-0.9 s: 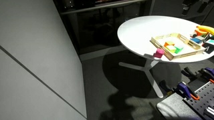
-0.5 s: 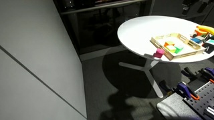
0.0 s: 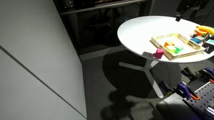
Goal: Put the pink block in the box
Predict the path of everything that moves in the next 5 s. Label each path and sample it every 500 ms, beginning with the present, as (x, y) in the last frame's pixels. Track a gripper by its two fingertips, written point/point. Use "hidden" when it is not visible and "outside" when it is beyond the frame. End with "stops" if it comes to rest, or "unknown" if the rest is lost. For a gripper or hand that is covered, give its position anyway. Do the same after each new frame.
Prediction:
gripper: (191, 19)/(178, 21) (176, 27)/(168, 31) (169, 30)/(164, 35) (168, 31)/(163, 36) (164, 37)/(159, 43) (161, 42)/(157, 48) (159, 46)/(155, 51) (159, 48)/(155, 53) (160, 49)/(156, 55) (159, 52)/(157, 55) (159, 48)/(156, 52)

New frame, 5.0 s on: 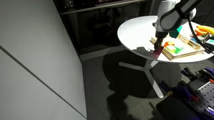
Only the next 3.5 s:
pink block: (158, 50) (163, 45) (172, 45) (179, 48) (180, 50) stops
gripper: (159, 48)/(156, 52) (164, 42)/(160, 45) (174, 42)/(170, 45) (184, 42)/(176, 45) (182, 41)/(173, 43) (182, 41)/(174, 42) (189, 37)/(180, 39) (194, 32)/(183, 36)

